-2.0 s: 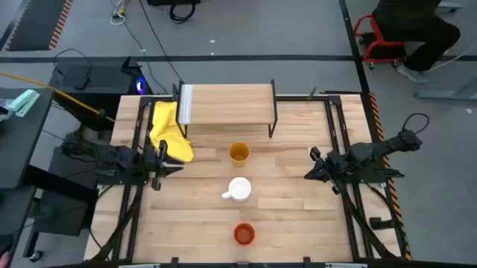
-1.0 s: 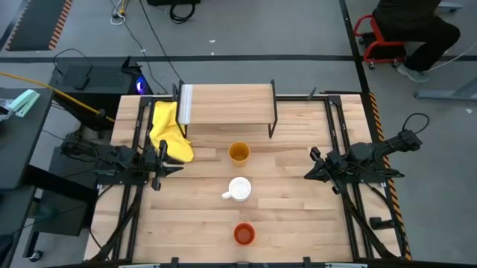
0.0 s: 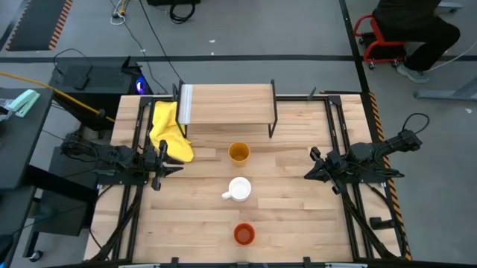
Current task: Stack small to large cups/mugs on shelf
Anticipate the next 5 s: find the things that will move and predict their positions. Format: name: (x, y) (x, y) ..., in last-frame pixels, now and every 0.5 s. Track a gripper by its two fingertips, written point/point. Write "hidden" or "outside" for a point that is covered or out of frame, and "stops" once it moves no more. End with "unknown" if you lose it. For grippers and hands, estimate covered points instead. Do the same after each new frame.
robot's left gripper: (184, 164)/(183, 168) (184, 164)/(183, 168) (182, 161)/(182, 165) (178, 156)/(178, 160) (171, 148)/(171, 152) (183, 156)/(182, 161) (196, 178)/(195, 183) (202, 183)/(201, 187) (206, 185)/(206, 191) (209, 189)/(209, 195) (215, 195)/(214, 202)
robot's right gripper: (304, 178)/(304, 177) (304, 178)/(304, 177) (306, 176)/(306, 175) (308, 174)/(308, 173) (311, 159)/(310, 158) (305, 163)/(304, 160) (292, 182)/(290, 179) (288, 184)/(288, 181) (279, 183)/(280, 180) (272, 185)/(272, 182) (261, 186)/(261, 183)

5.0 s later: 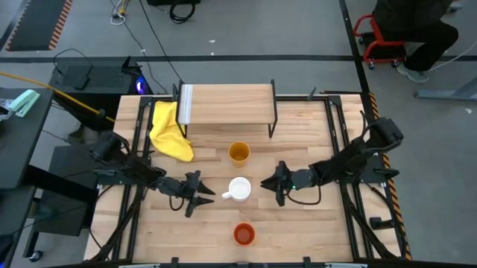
robot's left gripper: (215, 195)/(214, 202) (219, 194)/(219, 200) (222, 194)/(222, 201) (223, 195)/(223, 201) (226, 197)/(225, 203) (227, 199)/(226, 205) (228, 199)/(227, 205) stops
robot's right gripper: (261, 186)/(261, 183) (260, 186)/(260, 183) (260, 186)/(260, 183) (251, 194)/(251, 191) (250, 192)/(250, 189) (249, 188)/(249, 185) (248, 186)/(248, 183) (249, 192)/(250, 190) (246, 196)/(246, 193) (245, 190)/(245, 187) (245, 191)/(245, 189)

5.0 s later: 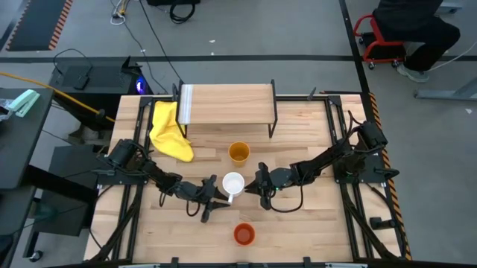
white mug: (233, 185) (233, 185) (233, 185) (234, 184) (234, 183) (234, 182) (230, 174) (217, 154) (207, 131) (204, 111) (203, 101)
robot's left gripper: (231, 201)/(230, 205) (231, 200)/(230, 205) (231, 201)/(230, 204) (230, 202)/(230, 203) (231, 201)/(231, 202) (232, 199)/(232, 200) (230, 192)/(230, 193) (220, 174)/(220, 174) (212, 147)/(212, 147) (211, 126)/(211, 126) (215, 116)/(215, 116)
robot's right gripper: (245, 191)/(245, 189) (245, 191)/(245, 189) (245, 191)/(245, 189) (245, 191)/(245, 189) (246, 194)/(246, 192) (253, 196)/(253, 193) (256, 198)/(255, 195) stops

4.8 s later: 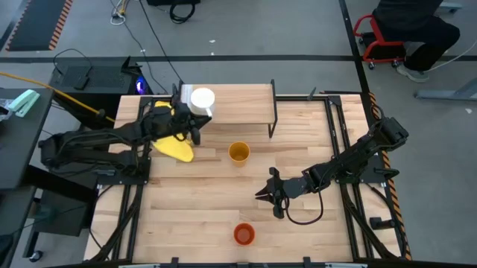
robot's left gripper: (211, 118)/(211, 118) (217, 113)/(217, 113) (216, 109)/(216, 109) (211, 110)/(211, 110) (211, 111)/(211, 112) (211, 113)/(213, 115) (211, 115)/(213, 118) (205, 120)/(207, 123) (207, 136)/(208, 139) (204, 151)/(205, 154) (200, 168)/(201, 171)

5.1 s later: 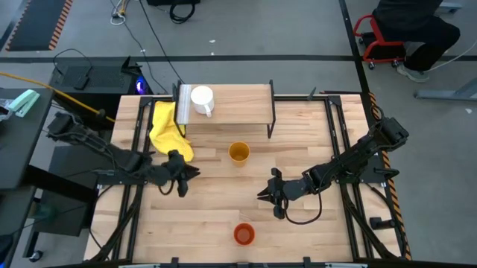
robot's left gripper: (199, 170)/(200, 173) (200, 176)/(201, 179) (202, 180)/(204, 183) (202, 180)/(204, 183) (202, 182)/(204, 184) (202, 186)/(203, 188) (202, 186)/(203, 188) (202, 186)/(203, 188) (203, 186)/(204, 188) (203, 186)/(204, 188) (206, 211)/(206, 214)
robot's right gripper: (258, 198)/(258, 195) (256, 190)/(256, 187) (267, 168)/(268, 166) (276, 170)/(277, 168) (280, 202)/(281, 200) (279, 215)/(279, 213) (273, 221)/(274, 218) (263, 226)/(264, 223) (256, 225)/(257, 219) (253, 220)/(254, 214) (267, 227)/(268, 220)

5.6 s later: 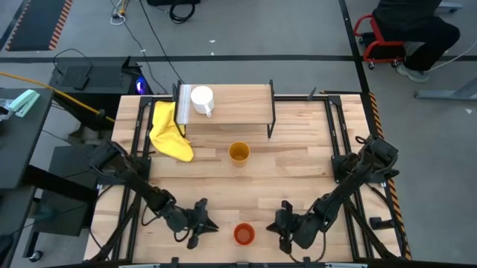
small red cup: (244, 234) (244, 234) (244, 234) (243, 234) (241, 231) (241, 224) (244, 212) (244, 204) (245, 202) stops
robot's left gripper: (218, 229)/(217, 232) (225, 234)/(225, 236) (227, 241)/(227, 243) (230, 238)/(230, 240) (233, 241)/(232, 242) (235, 234)/(235, 236) (240, 224)/(240, 225) (242, 216)/(242, 217) (242, 213)/(242, 214) (239, 212)/(239, 214) (234, 208)/(234, 209)
robot's right gripper: (267, 229)/(267, 229) (261, 238)/(261, 238) (256, 243)/(256, 243) (253, 243)/(253, 243) (249, 240)/(249, 240) (246, 236)/(246, 236) (244, 228)/(244, 228) (243, 220)/(243, 220) (244, 218)/(244, 218) (255, 219)/(255, 219) (265, 208)/(265, 207)

